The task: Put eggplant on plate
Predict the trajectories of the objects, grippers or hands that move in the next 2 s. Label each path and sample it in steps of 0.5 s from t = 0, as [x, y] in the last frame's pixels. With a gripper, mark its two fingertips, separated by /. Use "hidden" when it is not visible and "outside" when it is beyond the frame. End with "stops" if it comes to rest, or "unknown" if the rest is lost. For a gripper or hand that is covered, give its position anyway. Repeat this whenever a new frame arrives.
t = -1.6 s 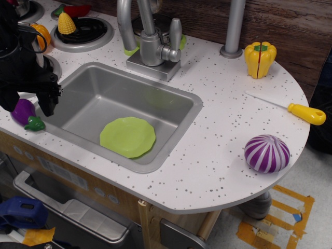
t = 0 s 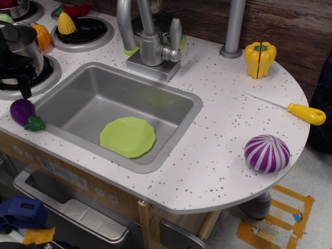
purple toy eggplant: [26, 115] [26, 115] [24, 116] [25, 111] [33, 101]
black robot gripper: [0, 95]/[27, 98] [0, 106]/[28, 106] [3, 115]/[31, 112] [10, 111]/[36, 108] [17, 100]/[44, 98]

